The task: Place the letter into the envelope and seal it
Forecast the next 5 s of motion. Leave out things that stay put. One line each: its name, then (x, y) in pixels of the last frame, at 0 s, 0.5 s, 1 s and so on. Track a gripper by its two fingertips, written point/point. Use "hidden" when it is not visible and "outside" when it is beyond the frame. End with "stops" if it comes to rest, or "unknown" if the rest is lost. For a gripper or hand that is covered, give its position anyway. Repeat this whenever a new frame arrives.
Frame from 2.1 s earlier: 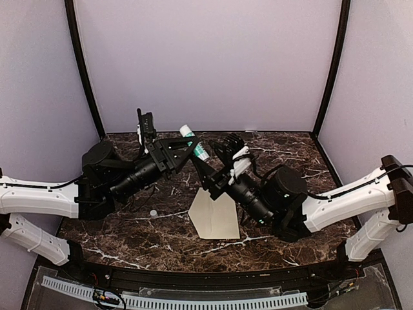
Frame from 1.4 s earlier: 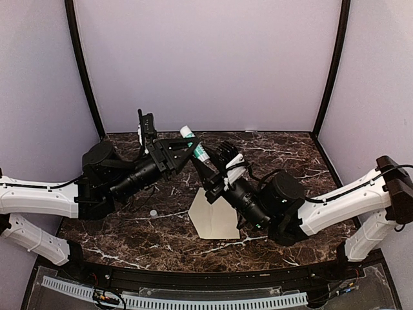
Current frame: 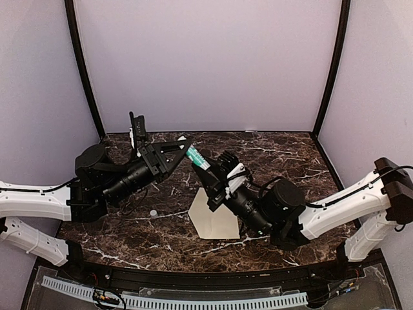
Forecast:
green and white glue stick: (195, 154) (198, 158) (199, 160) (198, 161) (197, 161) (199, 161) (204, 163) (234, 154) (246, 179) (234, 193) (228, 202)
robot's left gripper: (189, 146)/(189, 144) (192, 149)/(192, 146) (193, 152)/(193, 149) (193, 154)/(192, 151) (192, 153)/(192, 150) (193, 154)/(193, 151) (191, 162)/(191, 156) (173, 191)/(182, 187) (179, 224)/(189, 221) (189, 232)/(199, 229) (196, 229)/(205, 226)
robot's right gripper: (193, 165)/(199, 159) (188, 168)/(203, 155) (190, 166)/(200, 156) (187, 167)/(200, 155) (187, 165)/(200, 154) (189, 163)/(198, 156) (196, 165)/(203, 160) (232, 153)/(237, 151) (239, 182)/(244, 180) (227, 192)/(231, 190) (221, 202)/(225, 200)

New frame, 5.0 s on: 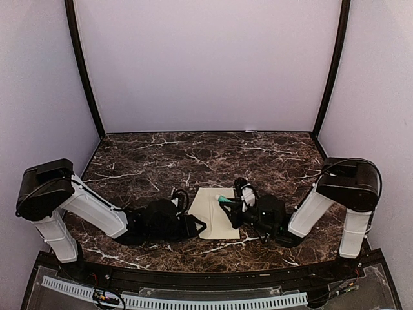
green and white glue stick: (227, 203) (226, 210) (226, 212) (226, 212) (229, 205) (230, 201) hidden hidden hidden hidden hidden
cream envelope: (216, 214) (216, 212) (216, 212) (218, 212) (219, 212) (221, 216) (226, 222) (227, 225) stops
robot's left gripper: (196, 229)/(205, 226) (196, 225)/(205, 222) (201, 219)/(210, 216) (205, 218)/(208, 217) (204, 217)/(205, 217) (204, 218)/(204, 218) (212, 221)/(212, 221) (213, 225)/(213, 225) stops
robot's right gripper: (221, 202)/(225, 200) (220, 210)/(224, 208) (220, 212)/(224, 211) (220, 212)/(225, 211) (223, 203)/(227, 201) (225, 202)/(230, 200) (235, 221)/(239, 219) (231, 228)/(235, 226) (227, 223)/(231, 221) (240, 215)/(244, 212) (233, 228)/(237, 225)

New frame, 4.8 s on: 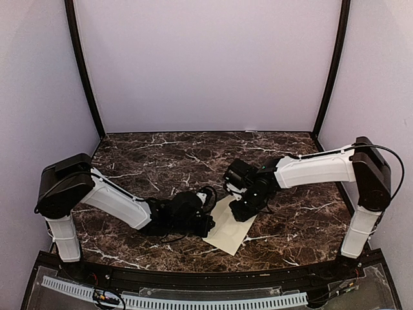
green and white glue stick: hidden (232, 222) (235, 216) (235, 218) (233, 220) (239, 212) (235, 221) (240, 214) (236, 216) (237, 211) (236, 211)
robot's right gripper: (237, 219)/(241, 217) (228, 231)/(232, 230) (235, 224)/(239, 222) (236, 226)/(241, 224) (228, 231)/(232, 229) (239, 221)/(243, 219) (233, 232)/(237, 230) (238, 225)/(242, 224) (235, 225)/(239, 223) (234, 225)/(238, 223) (238, 216)/(242, 214)

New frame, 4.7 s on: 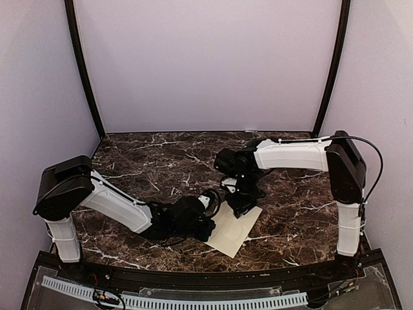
green and white glue stick: (239, 207) (234, 213) (231, 216) (241, 209) (234, 222) (231, 225) hidden hidden (252, 185) (251, 197) (250, 202)
cream envelope: (232, 227) (232, 227) (232, 227) (232, 227) (232, 228) (231, 228) (231, 226) (229, 224) (223, 219) (216, 217) (212, 216)
robot's left gripper: (214, 226)/(214, 226) (214, 226)/(214, 226) (213, 226)/(213, 226) (214, 226)/(214, 226) (213, 225)/(213, 225) (213, 226)/(213, 226) (213, 226)/(214, 226) (212, 225)/(213, 225) (204, 221)/(204, 221) (196, 219)/(197, 219) (194, 219)/(194, 219)
robot's right gripper: (239, 216)/(243, 214) (233, 223)/(237, 220) (228, 228)/(232, 226) (240, 217)/(245, 215) (231, 233)/(236, 231) (227, 234)/(232, 232) (232, 224)/(236, 223) (234, 203)/(239, 201) (254, 191)/(259, 190) (246, 195)/(251, 195) (245, 201)/(251, 201)

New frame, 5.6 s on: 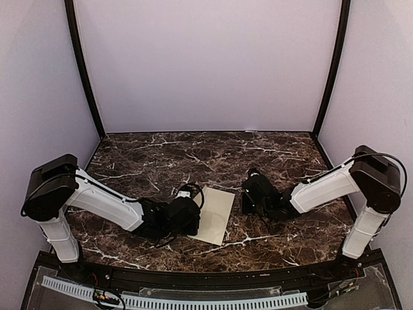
robot's left gripper: (194, 219)/(194, 219) (193, 217)/(198, 218) (190, 203)/(196, 204) (169, 199)/(174, 199) (178, 210)/(181, 211) (192, 210)/(194, 210) (202, 214)/(204, 214) (206, 215)/(206, 215) stops
robot's right gripper: (240, 198)/(251, 198) (227, 197)/(240, 195) (221, 208)/(230, 206) (222, 210)/(227, 209) (223, 215)/(224, 214) (222, 214)/(223, 214) (222, 215)/(222, 215) (220, 215)/(220, 215) (211, 210)/(211, 210) (212, 213)/(212, 213) (212, 214)/(212, 214)

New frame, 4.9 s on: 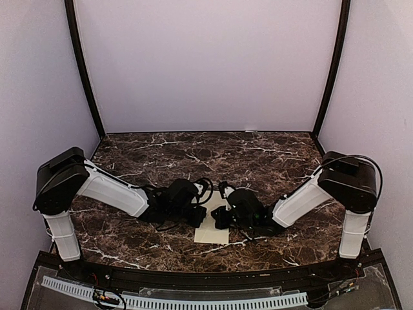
green and white glue stick: hidden hidden hidden hidden (249, 203) (258, 202) (267, 200) stops
cream envelope: (212, 217) (212, 217) (211, 217) (211, 217) (211, 220) (204, 224) stops
robot's left gripper: (205, 215)/(205, 215) (210, 217)/(210, 217) (210, 220)/(210, 220) (203, 229)/(203, 229) (198, 226)/(198, 226) (184, 214)/(184, 214) (189, 212)/(190, 212) (198, 219)/(198, 219) stops
robot's right gripper: (212, 214)/(212, 214) (212, 214)/(212, 214) (212, 214)/(212, 214) (212, 215)/(212, 215) (213, 217)/(213, 217) (206, 223)/(206, 223) (204, 223)/(204, 223) (205, 223)/(205, 223) (215, 217)/(215, 217) (214, 217)/(214, 217) (210, 214)/(210, 214)

